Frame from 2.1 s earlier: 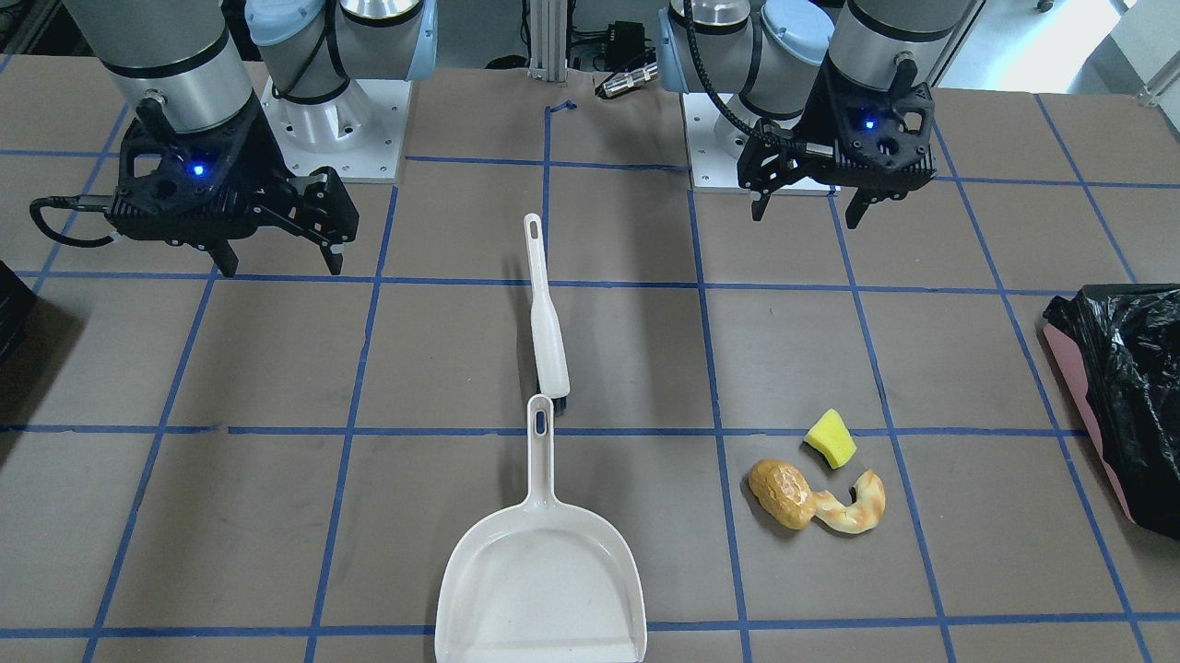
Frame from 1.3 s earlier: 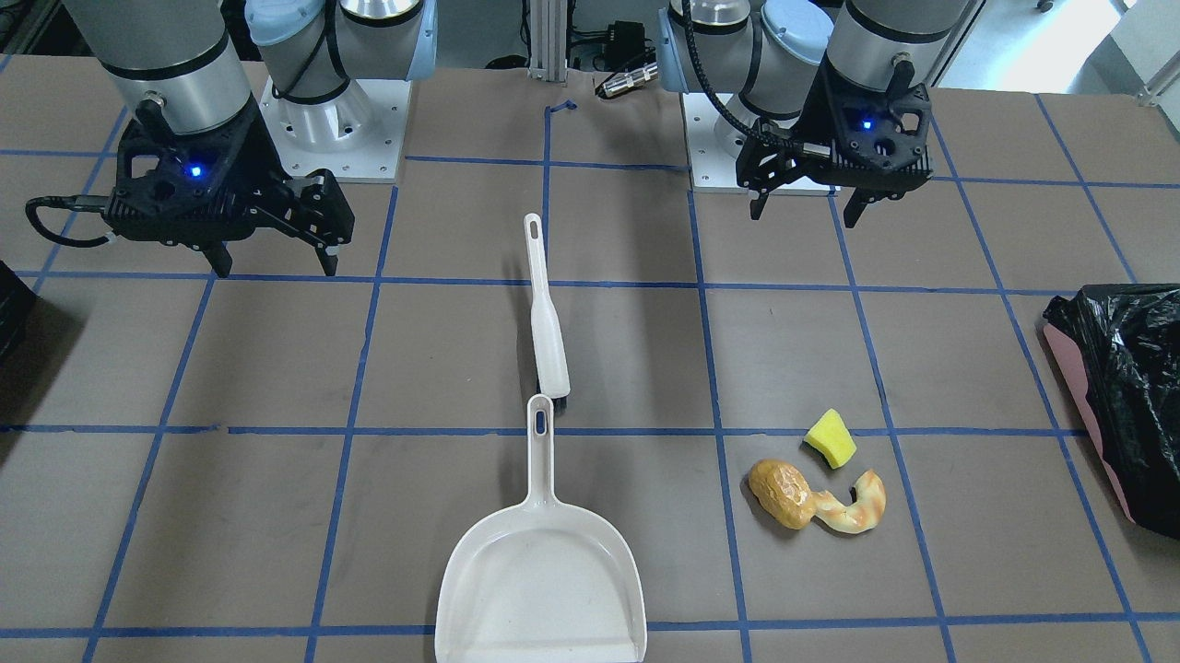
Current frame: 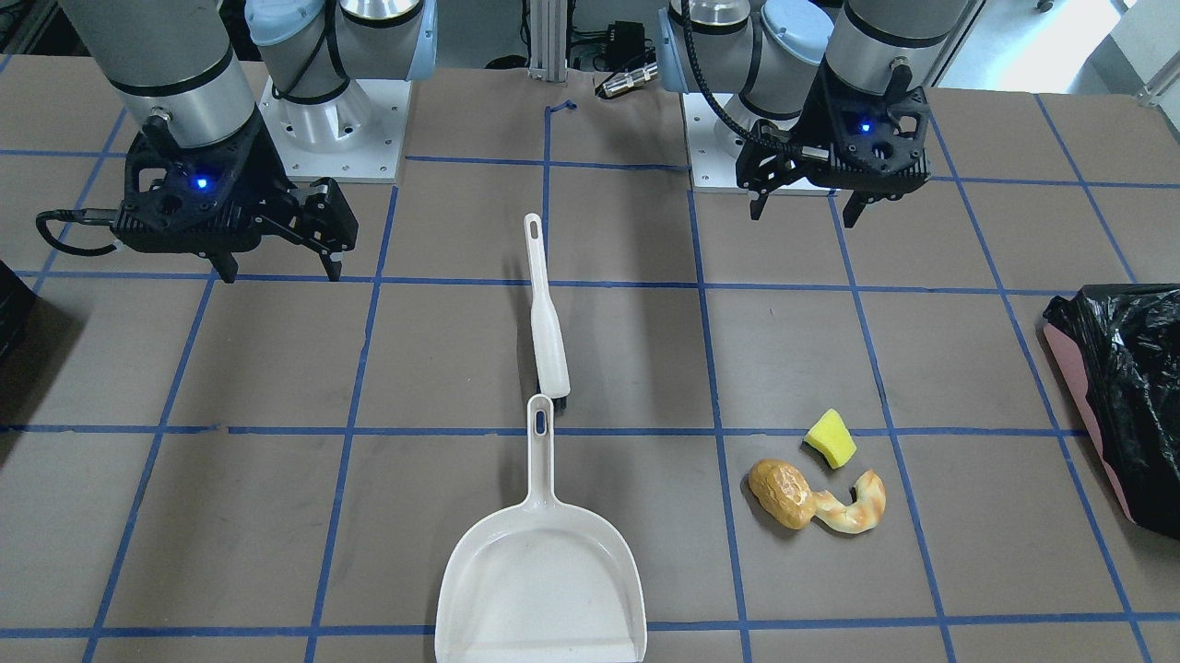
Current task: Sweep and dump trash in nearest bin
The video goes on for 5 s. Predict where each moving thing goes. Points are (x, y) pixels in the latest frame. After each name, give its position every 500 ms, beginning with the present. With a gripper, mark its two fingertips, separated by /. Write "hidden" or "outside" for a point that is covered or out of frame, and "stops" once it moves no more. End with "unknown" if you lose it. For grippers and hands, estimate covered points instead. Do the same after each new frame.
white hand brush: (546, 315) (546, 315) (546, 315) (546, 315) hidden hidden hidden hidden hidden hidden (553, 348)
white dustpan: (540, 562) (540, 562) (540, 562) (540, 562) (540, 562) (540, 562) (540, 562) (533, 563) (522, 565) (654, 589) (780, 593)
robot's left gripper: (840, 224)/(756, 217) (832, 246)/(748, 237) (812, 325)/(729, 314) (733, 399)/(646, 390) (626, 440)/(544, 432) (578, 454)/(502, 446) (569, 437)/(500, 428) (552, 426)/(518, 422) (550, 424)/(523, 421) (631, 465)/(602, 459) (851, 456)/(821, 445)
robot's right gripper: (332, 276)/(236, 276) (381, 266)/(290, 270) (477, 254)/(397, 261) (533, 240)/(462, 250) (567, 260)/(503, 271) (567, 279)/(507, 288) (572, 276)/(519, 284) (565, 277)/(528, 282) (552, 277)/(535, 279) (547, 280)/(530, 282) (545, 287)/(526, 288)

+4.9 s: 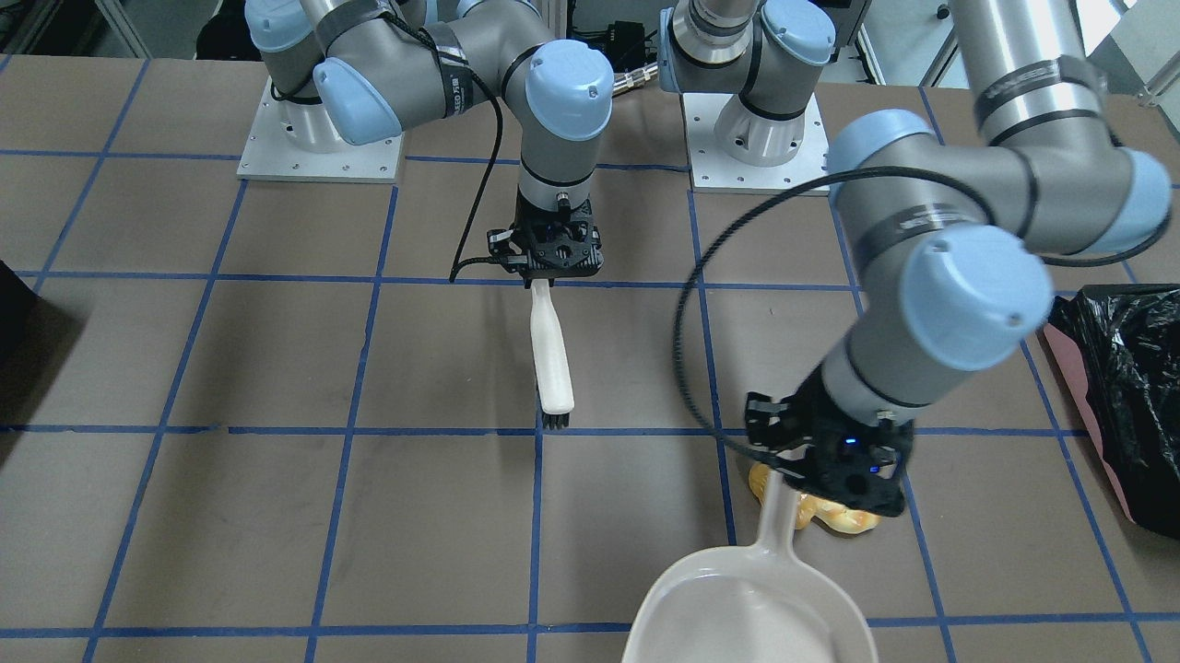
white hand brush: (548, 337) (568, 375) (587, 414) (614, 447) (663, 459) (707, 466) (736, 458) (766, 451) (803, 448) (842, 444) (885, 427)
white dustpan: (756, 608) (841, 555) (926, 502) (989, 461) (977, 463) (967, 465) stops
yellow sponge piece: hidden hidden hidden (830, 438) (830, 438) (830, 438) (830, 438) (830, 438) (846, 437) (866, 435) (877, 436)
brown bread roll: (782, 494) (782, 494) (782, 494) (782, 494) (782, 494) (784, 493) (794, 492) (804, 490) (837, 492) (874, 493) (892, 491)
curved croissant: (852, 506) (852, 506) (852, 506) (852, 506) (852, 506) (852, 507) (855, 509) (857, 511) (874, 521) (893, 530) (902, 530)
robot's left gripper: (782, 467)/(752, 458) (1023, 416)/(994, 401) (1129, 389)/(1106, 366) (1129, 417)/(1113, 392) (1119, 441)/(1108, 416) (1105, 453)/(1095, 428) (1101, 460)/(1091, 435) stops
robot's right gripper: (546, 284)/(527, 285) (544, 297)/(524, 298) (577, 342)/(556, 342) (609, 369)/(589, 368) (660, 377)/(640, 375) (713, 404)/(694, 402) (742, 401)/(723, 399) (769, 392)/(750, 390) (810, 396)/(791, 395) (847, 381)/(827, 380) (895, 364)/(874, 365)

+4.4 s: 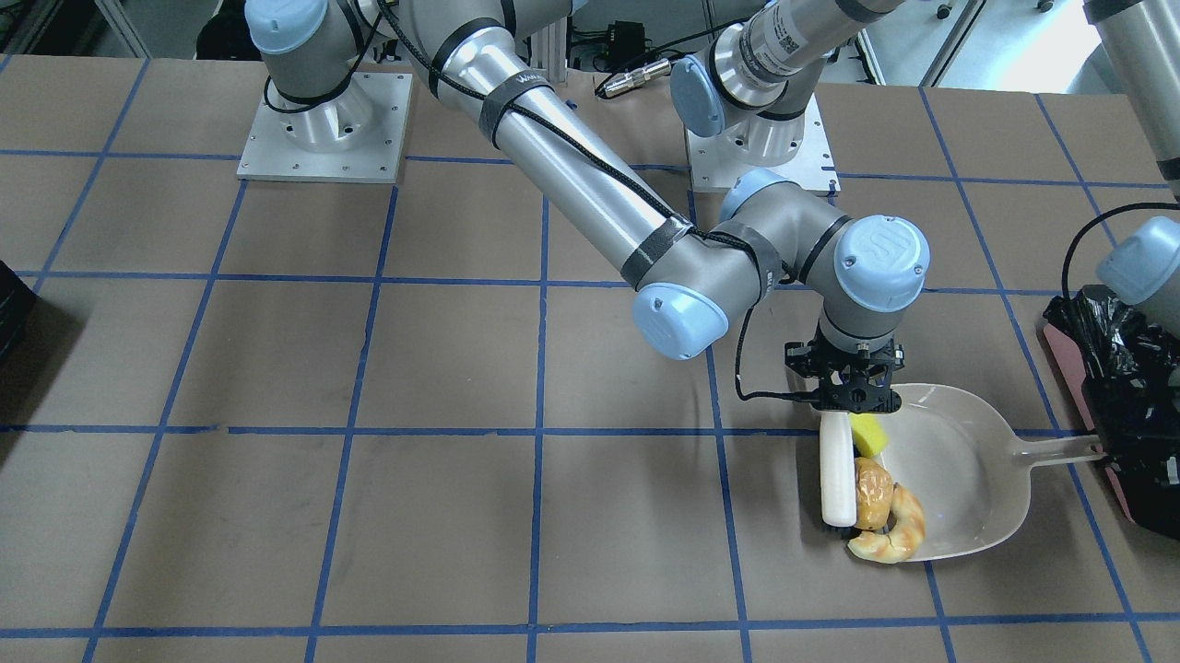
white hand brush: (837, 446) (880, 428) (923, 411) (937, 404) (848, 431) (759, 458) (689, 440) (626, 404) (564, 369) (549, 345) (543, 333)
white dustpan: (962, 470) (962, 470) (962, 470) (959, 470) (942, 474) (925, 478) (984, 453) (1072, 418) (1160, 383) (1178, 359) (1178, 332)
yellow sponge piece: (865, 435) (876, 436) (887, 437) (892, 439) (875, 443) (858, 446) (931, 436) (1039, 419) (1146, 402) hidden hidden
brown bread roll: (872, 494) (890, 491) (908, 488) (919, 487) (904, 492) (889, 496) hidden hidden hidden hidden hidden
robot's left gripper: (1098, 463)/(1089, 438) (1097, 463)/(1088, 439) (1097, 464)/(1088, 439) (1097, 464)/(1088, 439) (1084, 467)/(1074, 442) (1053, 465)/(1042, 440) (1056, 444)/(1042, 419) (1172, 393)/(1150, 370) outside outside outside
robot's right gripper: (842, 384)/(822, 383) (891, 364)/(870, 365) (929, 356)/(907, 358) (941, 323)/(919, 326) (874, 338)/(851, 337) (776, 381)/(754, 377) (688, 391)/(667, 387) (626, 360)/(606, 357) (582, 316)/(563, 313) (558, 291)/(540, 289) (550, 288)/(532, 287)

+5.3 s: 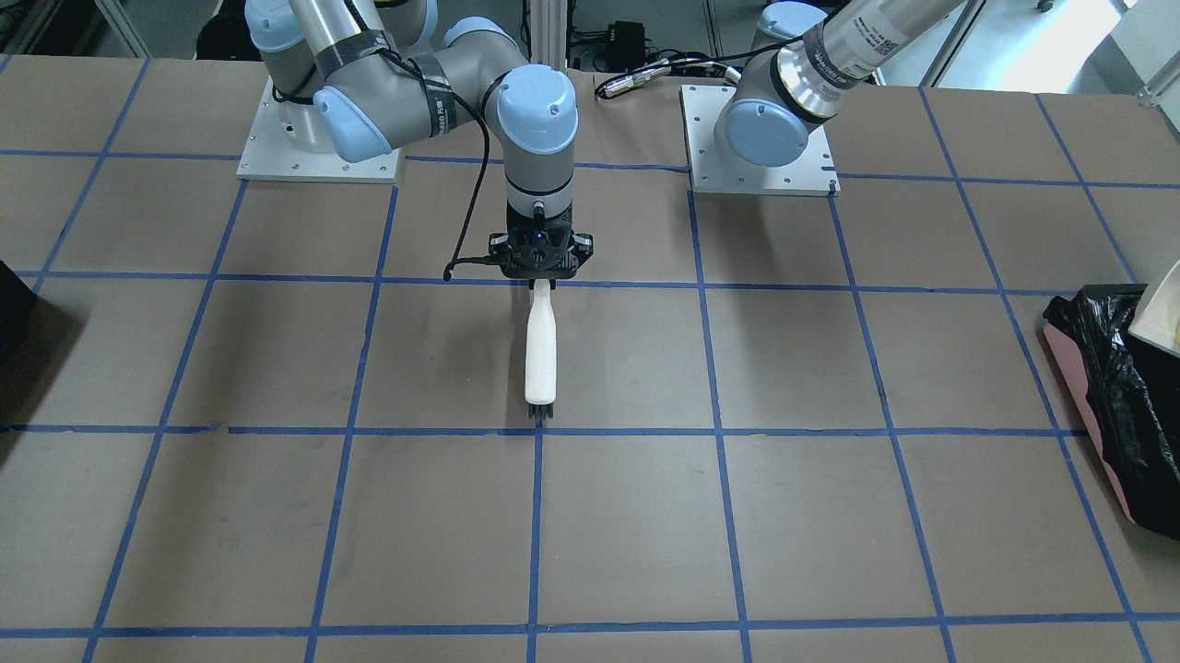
white dustpan: (1178, 317) (1178, 319) (1178, 322) (1172, 376) (1162, 446) (1152, 516) (1042, 558) (931, 601) (800, 610) (650, 584) (553, 564)
robot's left gripper: outside outside outside outside outside outside (1146, 402)/(1107, 391) (994, 441)/(956, 434) (799, 469)/(765, 464) (655, 443)/(625, 440) (584, 420)/(555, 417)
robot's right gripper: (550, 286)/(532, 286) (548, 284)/(530, 284) (549, 284)/(529, 284) (566, 284)/(517, 284) (579, 286)/(517, 285) (585, 286)/(521, 285) (583, 281)/(511, 281) (504, 277)/(420, 281) (398, 252)/(305, 259) (365, 211)/(268, 220) (369, 206)/(273, 216)

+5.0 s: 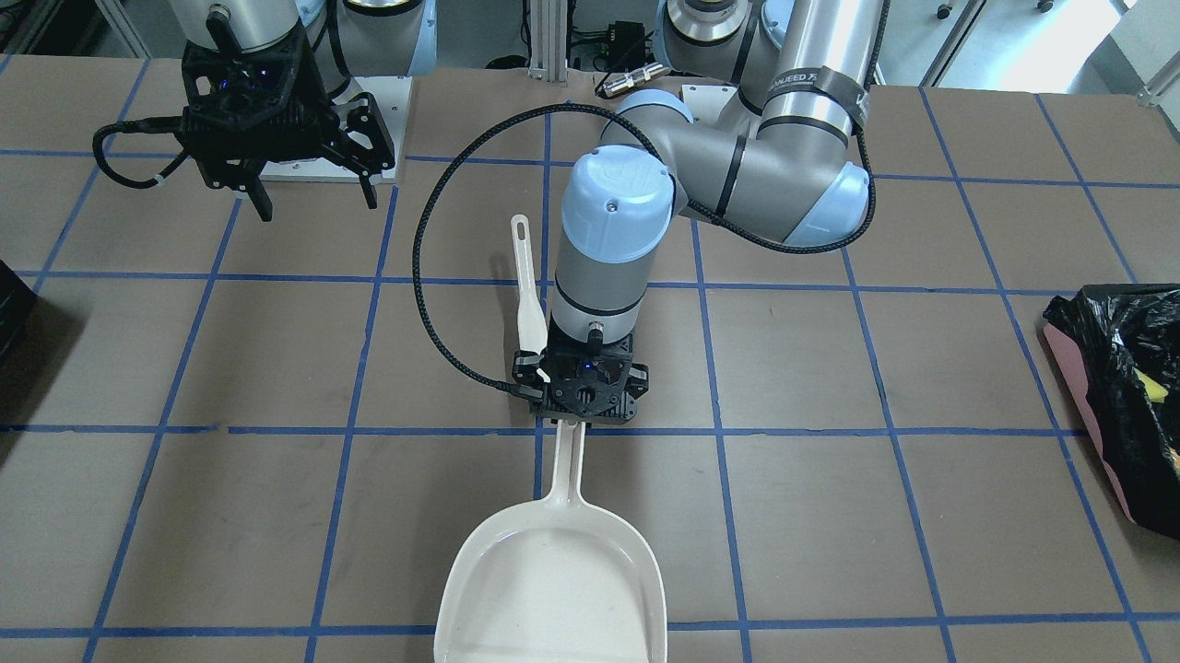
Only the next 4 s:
white dustpan: (553, 564) (516, 549) (504, 534) (504, 526) stops
robot's left gripper: (584, 420)/(555, 417) (542, 407)/(515, 403) (543, 398)/(517, 394) (539, 391)/(514, 387) (549, 383)/(495, 379) (660, 401)/(585, 400) (862, 374)/(778, 375) (918, 272)/(830, 274) (871, 247)/(783, 248)

